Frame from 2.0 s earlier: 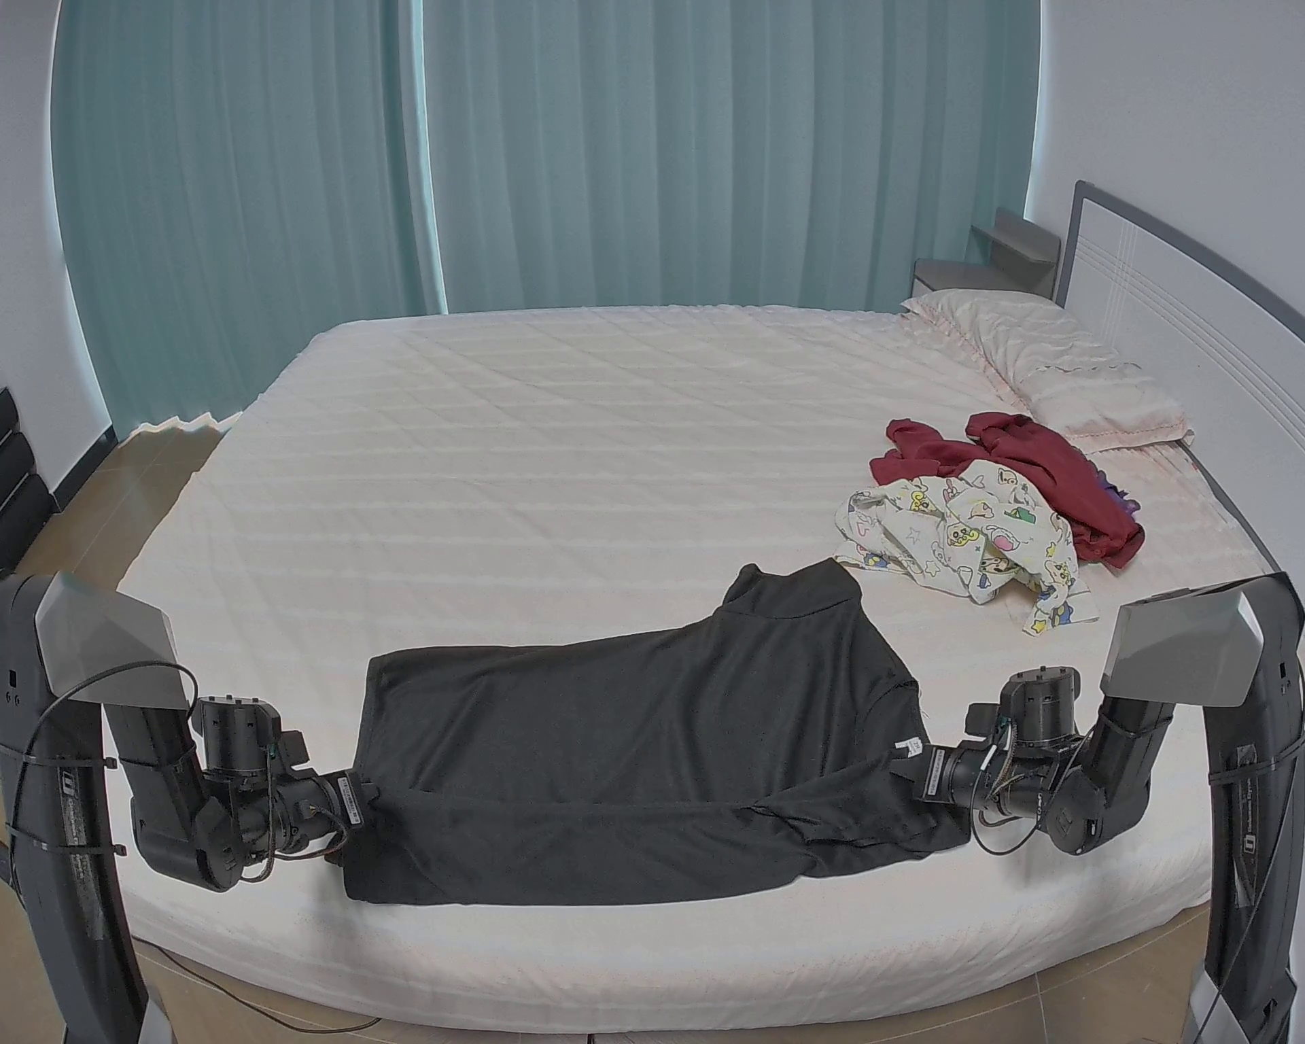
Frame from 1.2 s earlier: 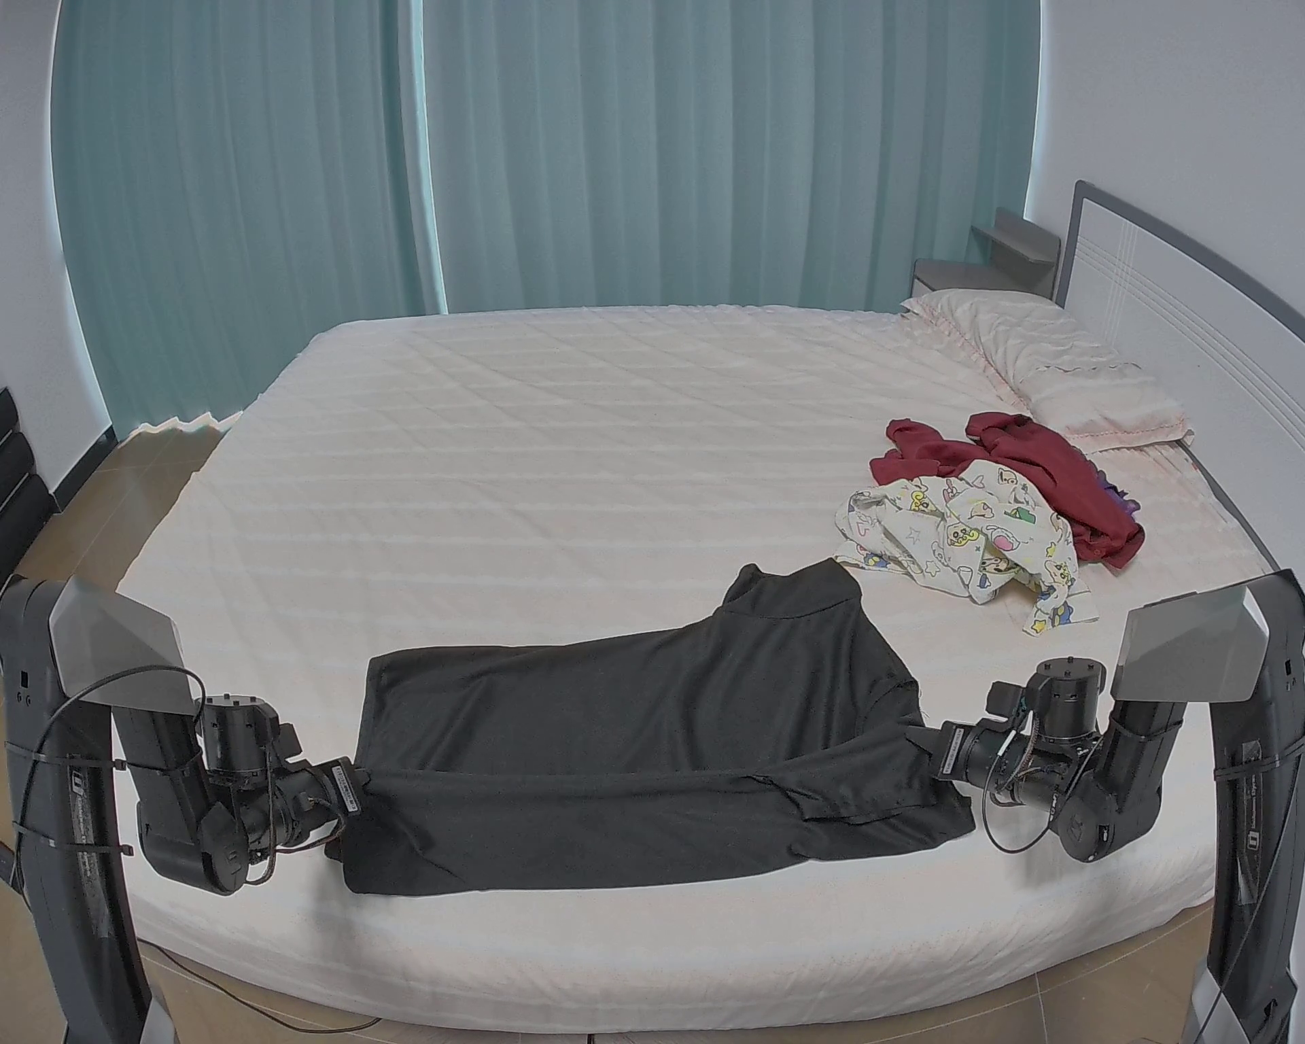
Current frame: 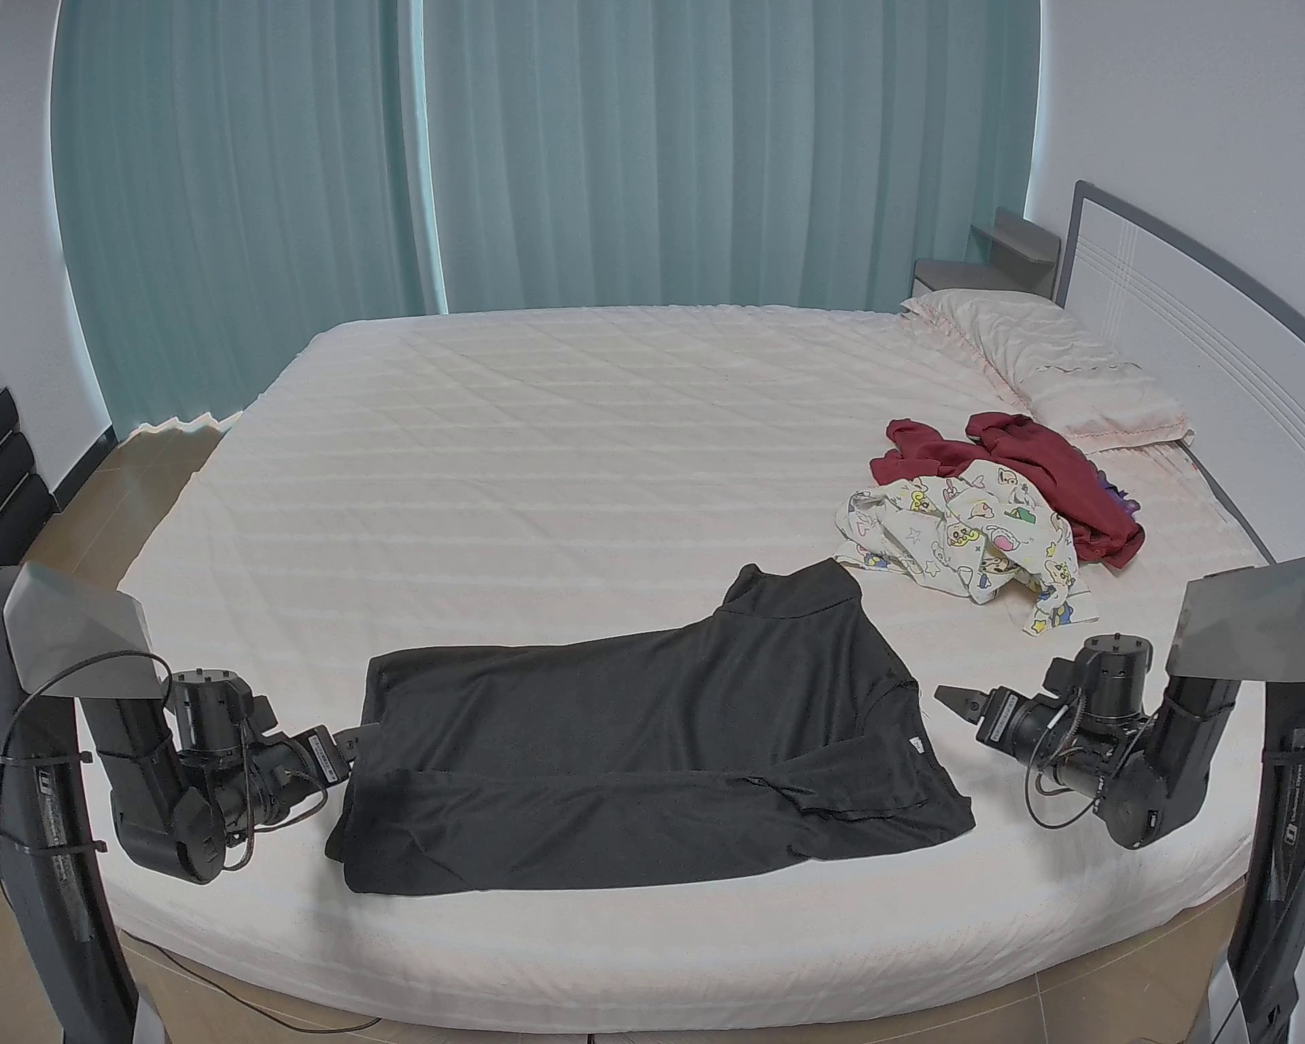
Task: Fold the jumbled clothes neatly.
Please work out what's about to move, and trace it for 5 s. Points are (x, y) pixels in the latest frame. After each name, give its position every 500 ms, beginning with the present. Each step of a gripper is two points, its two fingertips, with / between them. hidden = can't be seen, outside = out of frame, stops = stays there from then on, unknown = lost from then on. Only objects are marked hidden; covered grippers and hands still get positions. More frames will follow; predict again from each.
black shirt: (663, 750) (663, 750) (665, 797) (665, 805) (665, 815) (665, 830) stops
robot's left gripper: (312, 757)/(376, 730) (285, 803)/(350, 769) (293, 825)/(357, 788) (295, 832)/(360, 795) (296, 831)/(360, 795) (298, 841)/(362, 806) (289, 800)/(349, 757) (314, 728)/(376, 688) (340, 740)/(403, 703) (345, 755)/(408, 720) (361, 732)/(365, 729)
robot's right gripper: (940, 690)/(998, 717) (978, 695)/(1025, 741) (956, 729)/(1004, 771) (952, 739)/(1001, 780) (951, 738)/(1000, 781) (951, 740)/(1000, 782) (949, 744)/(998, 785) (945, 749)/(995, 790) (944, 751)/(995, 792) (943, 754)/(994, 794) (923, 731)/(977, 766)

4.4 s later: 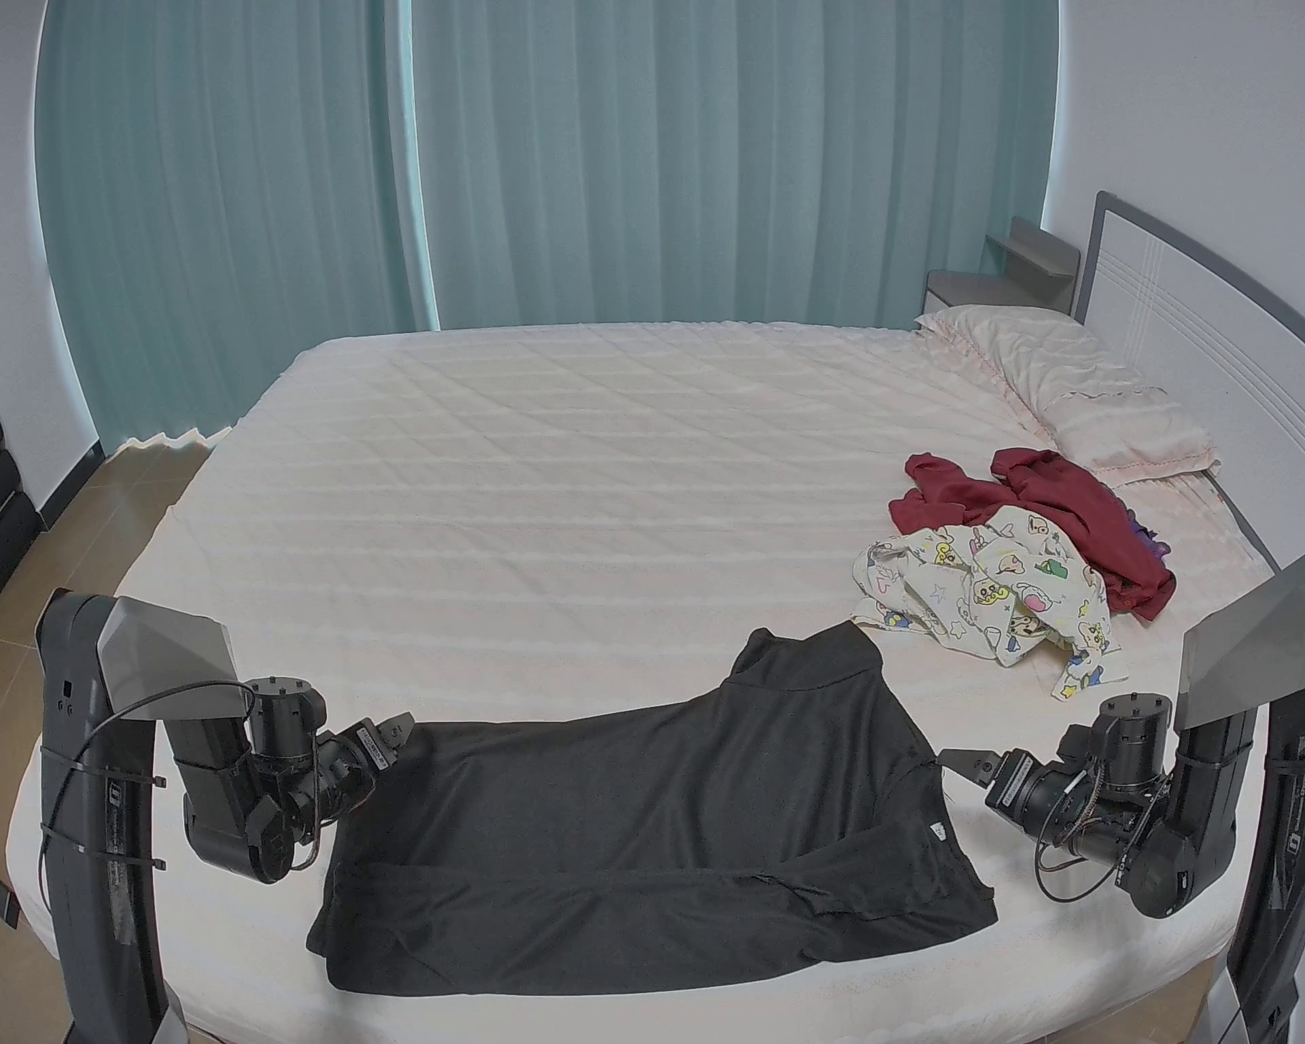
black shirt: (665, 838) (665, 837) (665, 836) (664, 835) (662, 831) (660, 828) (658, 826) (657, 828) (657, 830) (659, 854) (661, 870)
robot's left gripper: (345, 754)/(408, 719) (362, 732)/(366, 730) (351, 720)/(355, 718) (344, 725)/(347, 722) (342, 726)/(346, 724) (335, 710)/(338, 707) (330, 708)/(333, 706) (320, 691)/(324, 688) (314, 715)/(318, 713) (314, 755)/(318, 754) (315, 822)/(319, 822)
robot's right gripper: (944, 754)/(994, 794) (932, 743)/(984, 780) (881, 669)/(941, 695) (839, 656)/(902, 664) (855, 662)/(863, 663) (878, 647)/(882, 647) (902, 652)/(905, 652) (913, 637)/(917, 638) (914, 665)/(918, 666) (928, 710)/(932, 710) (933, 780)/(937, 779)

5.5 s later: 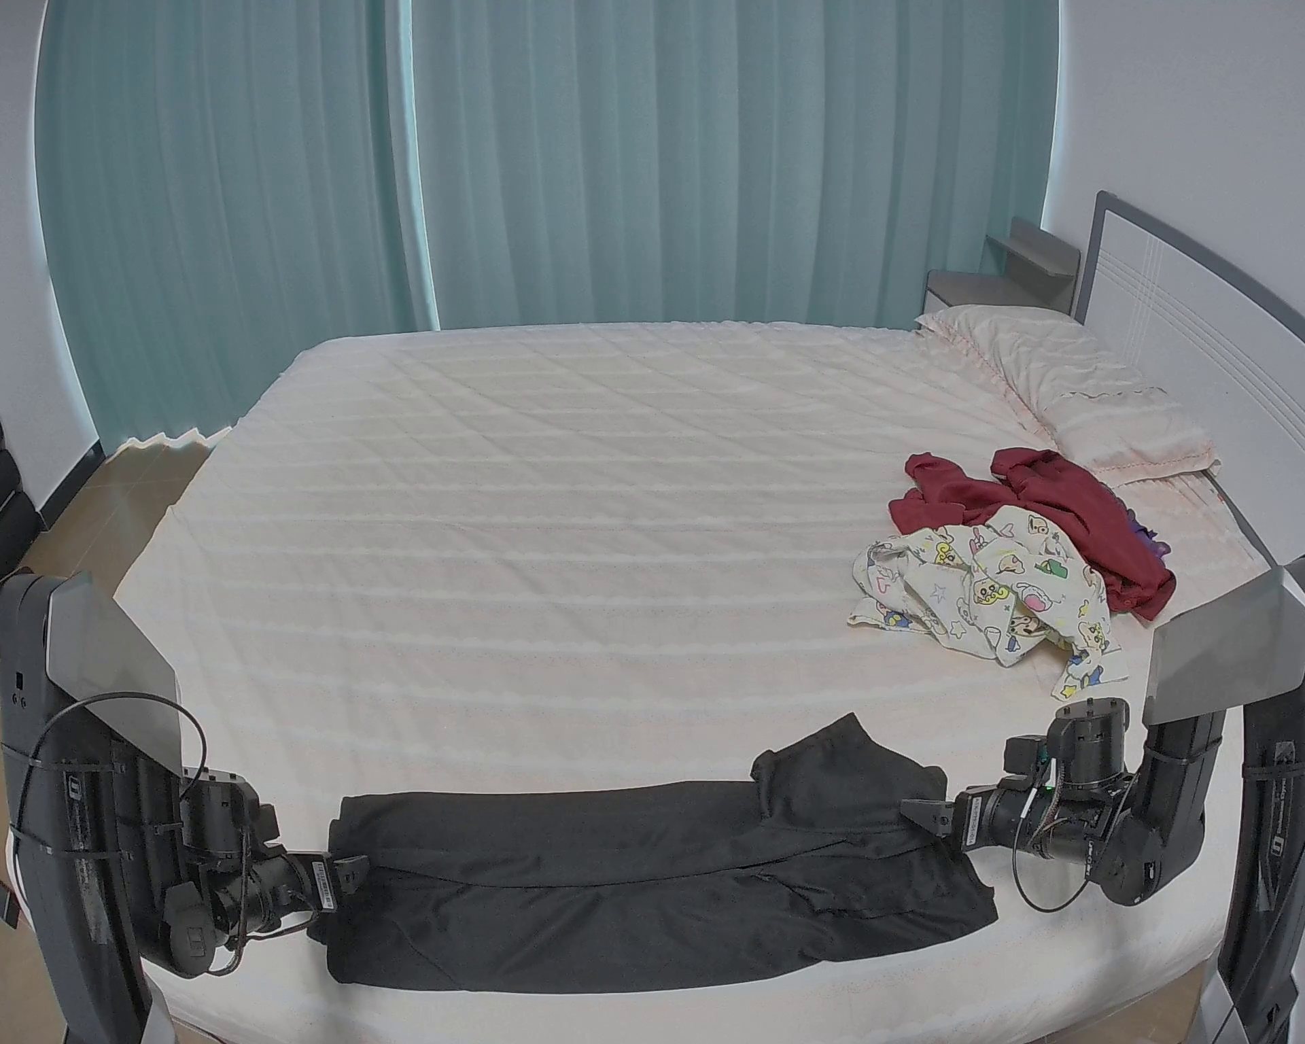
black shirt: (661, 875) (661, 875) (661, 875) (661, 875) (661, 875) (661, 877) (661, 877) (660, 873) (658, 854) (657, 836) (657, 836)
robot's left gripper: (287, 861)/(360, 863) (265, 825)/(331, 790) (300, 832)/(355, 780) (310, 855)/(367, 805) (310, 857)/(368, 808) (310, 857)/(367, 808) (310, 859)/(368, 810) (314, 860)/(375, 814) (301, 852)/(359, 802) stops
robot's right gripper: (907, 800)/(968, 790) (926, 761)/(992, 763) (847, 767)/(919, 766) (853, 756)/(925, 757) (894, 779)/(900, 779) (928, 806)/(932, 806) (921, 810)/(967, 806) (845, 771)/(922, 761) (708, 766)/(789, 777) (666, 765)/(747, 776) (677, 798)/(761, 805)

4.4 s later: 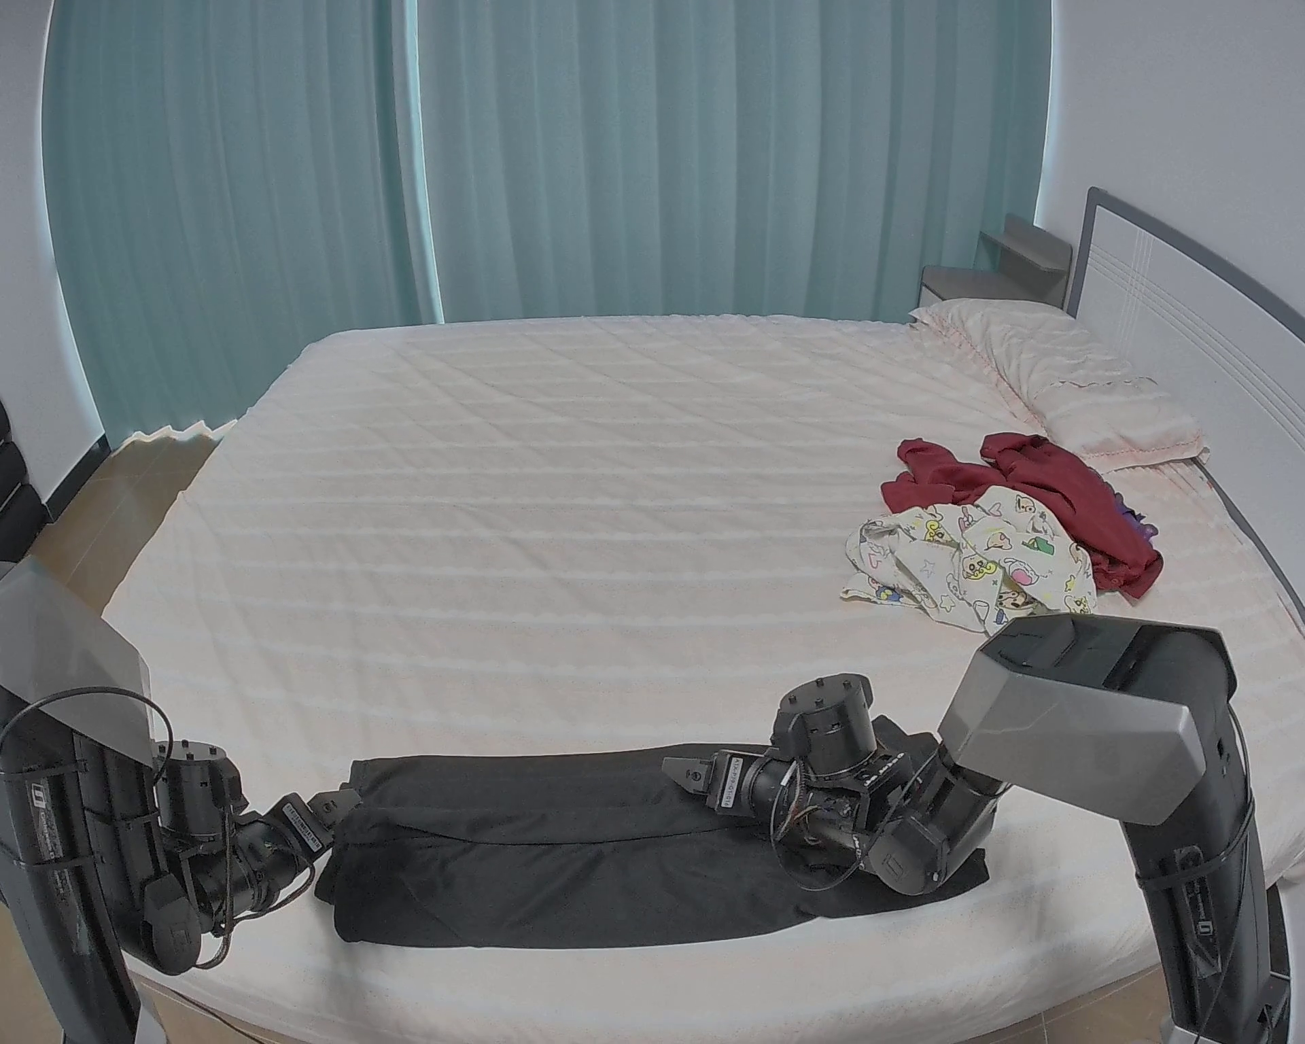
robot's left gripper: (297, 848)/(354, 798) (298, 852)/(355, 802) (298, 854)/(355, 804) (298, 855)/(356, 805) (298, 854)/(356, 804) (299, 856)/(357, 807) (300, 859)/(359, 810) (301, 861)/(360, 812) (301, 862)/(360, 813) (302, 860)/(364, 816) (306, 862)/(370, 819)
robot's right gripper: (672, 759)/(752, 770) (674, 789)/(757, 798) (667, 776)/(752, 782) (656, 806)/(742, 805) (669, 807)/(756, 805) (816, 733)/(896, 749) (872, 725)/(944, 747) (889, 731)/(892, 733) (894, 728)/(908, 732) (834, 693)/(909, 714) (819, 704)/(899, 723)

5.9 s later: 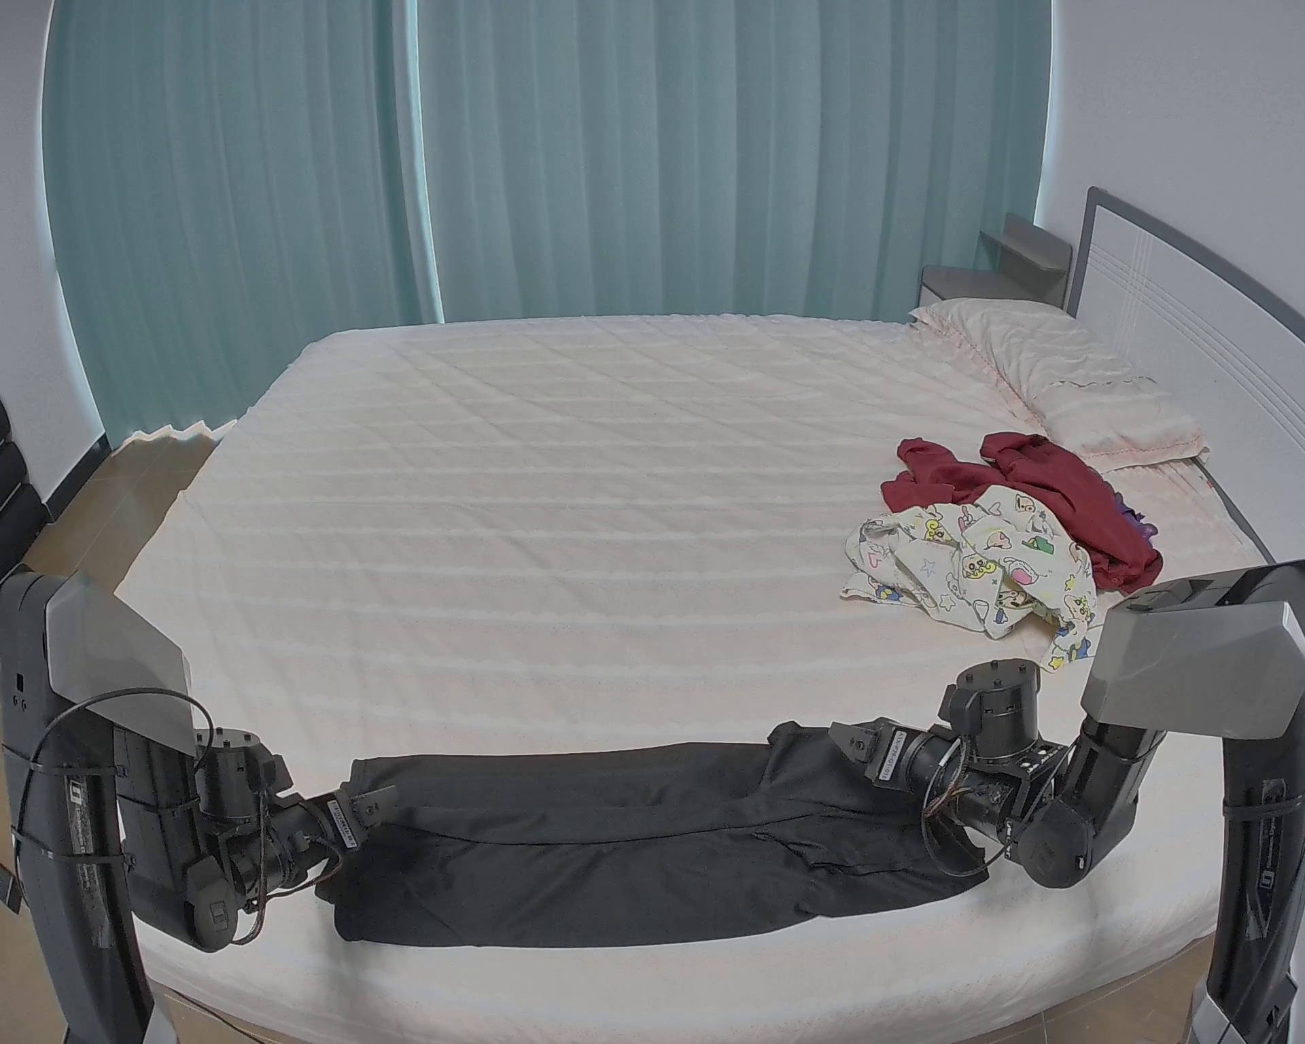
black shirt: (657, 836) (657, 836) (657, 836) (656, 836) (651, 827) (648, 802) (653, 824) (657, 838) stops
robot's left gripper: (319, 813)/(391, 792) (347, 815)/(357, 812) (336, 788)/(340, 786) (326, 773)/(330, 771) (321, 737)/(325, 735) (300, 700)/(303, 698) (312, 799)/(316, 797) (300, 852)/(335, 839) (261, 836)/(314, 786) (272, 831)/(314, 769) (277, 841)/(319, 780)
robot's right gripper: (838, 724)/(915, 742) (857, 726)/(933, 745) (900, 758)/(968, 791) (877, 761)/(932, 791) (909, 724)/(913, 726) (921, 655)/(925, 658) (931, 749)/(936, 750) (909, 776)/(959, 790) (902, 707)/(974, 732) (833, 750)/(906, 768) (871, 745)/(935, 786)

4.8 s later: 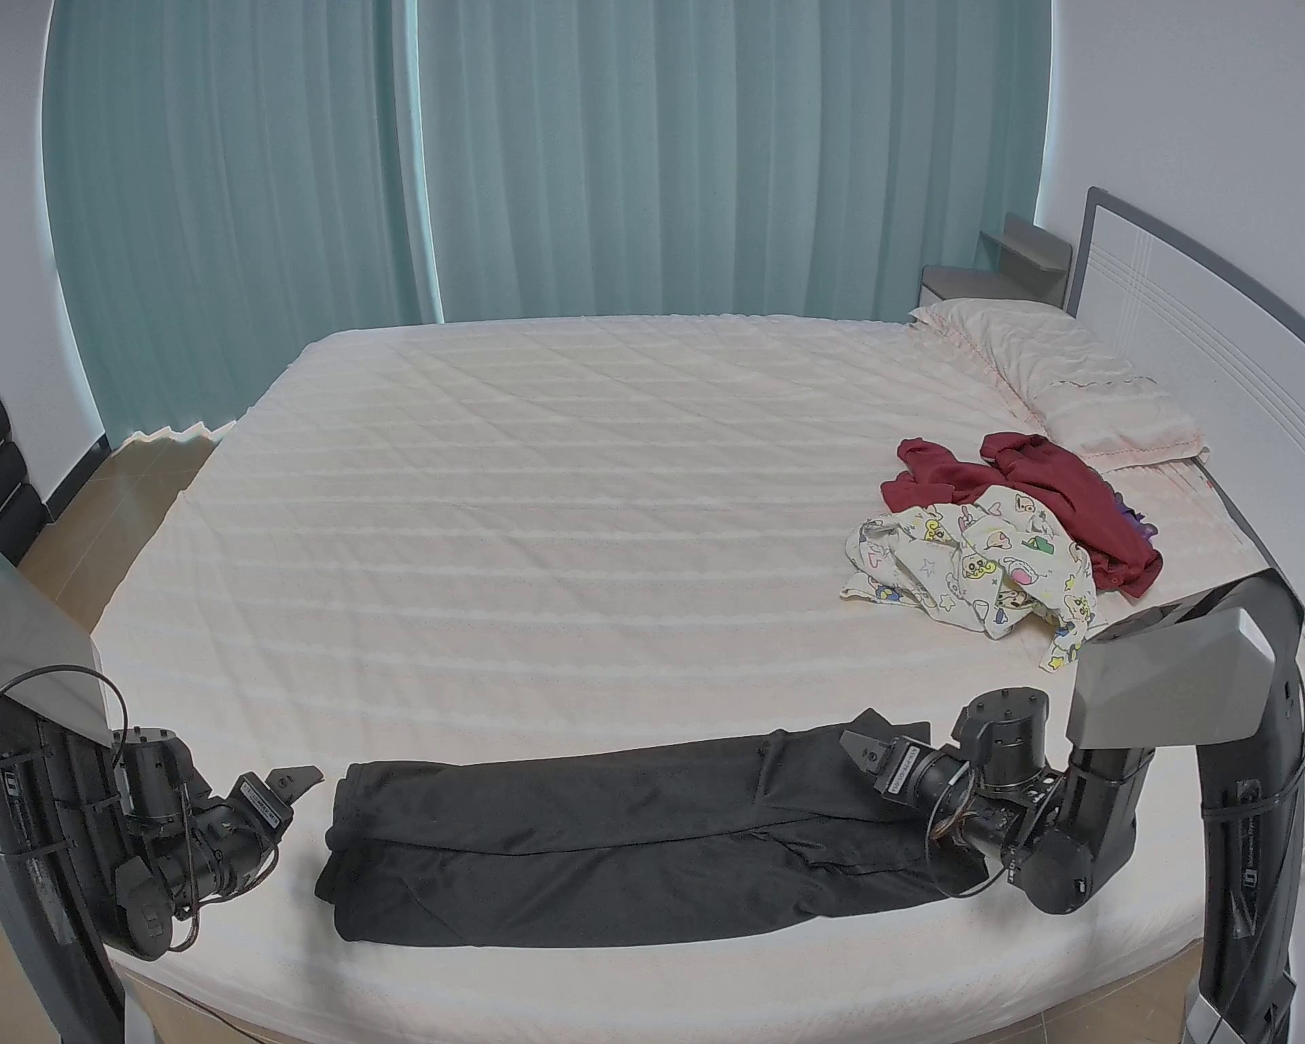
black shirt: (657, 838) (655, 812) (655, 790) stops
robot's left gripper: (275, 836)/(316, 774) (280, 848)/(323, 787) (277, 856)/(321, 796) (280, 859)/(324, 799) stops
robot's right gripper: (849, 735)/(920, 761) (882, 787)/(938, 838) (836, 793)/(895, 840) (814, 773)/(871, 820) (809, 773)/(870, 815) (827, 782)/(855, 799) (851, 790)/(854, 792) (861, 816)/(864, 818) (832, 802)/(891, 832) (883, 755)/(945, 788) (861, 765)/(921, 796)

